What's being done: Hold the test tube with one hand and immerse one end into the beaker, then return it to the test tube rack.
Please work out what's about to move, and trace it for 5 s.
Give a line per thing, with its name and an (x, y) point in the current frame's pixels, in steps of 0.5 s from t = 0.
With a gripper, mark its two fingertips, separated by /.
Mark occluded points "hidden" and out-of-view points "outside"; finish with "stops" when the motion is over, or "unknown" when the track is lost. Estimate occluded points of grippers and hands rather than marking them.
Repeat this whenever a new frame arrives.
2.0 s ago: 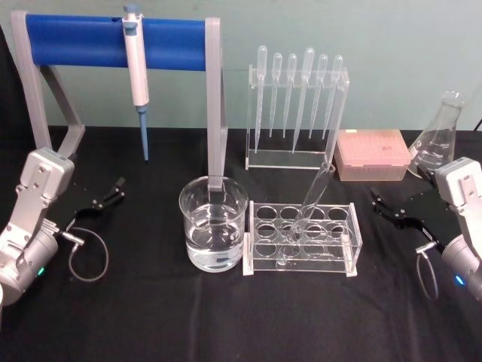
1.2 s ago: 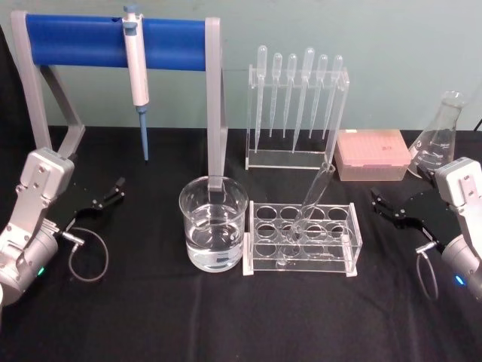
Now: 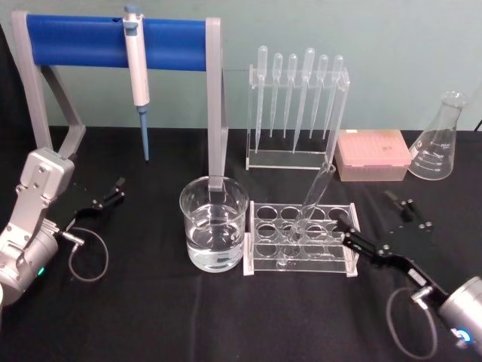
glass test tube: (305, 216) (305, 216) (305, 216) (306, 215) (303, 203) (299, 185) (302, 172) stops
robot's right gripper: (341, 223)/(383, 199) (302, 206)/(340, 188) (291, 189)/(323, 178) (295, 185)/(310, 180) (300, 176)/(309, 172) (283, 161)/(292, 154) (287, 143)/(296, 137) stops

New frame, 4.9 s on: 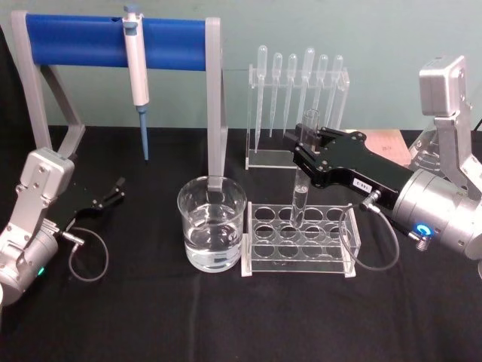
glass test tube: (304, 170) (304, 170) (304, 170) (304, 170) (304, 170) (304, 170) (304, 169) (283, 158) (233, 132) (208, 166) (207, 199)
robot's right gripper: (288, 143)/(297, 136) (288, 143)/(297, 136) (288, 143)/(297, 136) (288, 143)/(297, 136) (288, 143)/(297, 136) (288, 143)/(297, 136) (288, 143)/(297, 136) (276, 126)/(285, 119) (208, 105)/(218, 97) (188, 144)/(196, 136) (189, 178)/(196, 170)

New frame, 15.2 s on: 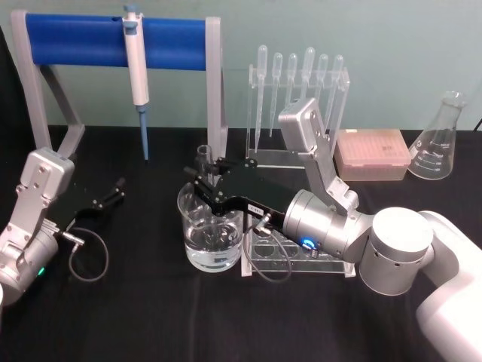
glass test tube: (208, 197) (208, 197) (208, 197) (208, 197) (208, 195) (209, 191) (209, 187) (241, 186) (272, 184) (296, 185) (294, 196)
robot's right gripper: (189, 176)/(197, 168) (189, 176)/(197, 168) (189, 176)/(197, 168) (189, 176)/(197, 168) (189, 176)/(197, 168) (189, 176)/(197, 168) (191, 167)/(199, 158) (213, 95)/(222, 86) (280, 127)/(291, 119) (278, 160)/(288, 152) (279, 165)/(289, 157)

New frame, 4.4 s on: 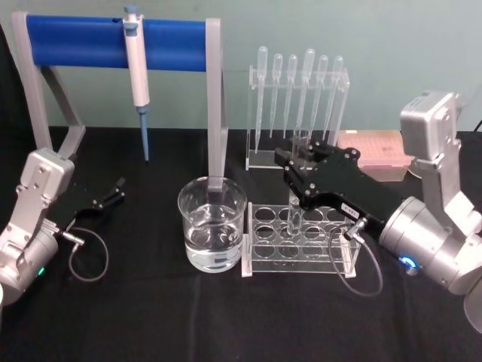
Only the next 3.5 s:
glass test tube: (297, 183) (294, 194) (292, 205) (287, 214) (281, 218) stops
robot's right gripper: (279, 157)/(289, 149) (278, 164)/(287, 156) (278, 177)/(288, 169) (271, 194)/(281, 185) (274, 214)/(302, 189) (370, 226)/(421, 204) (387, 221)/(434, 206) (382, 218)/(428, 203)

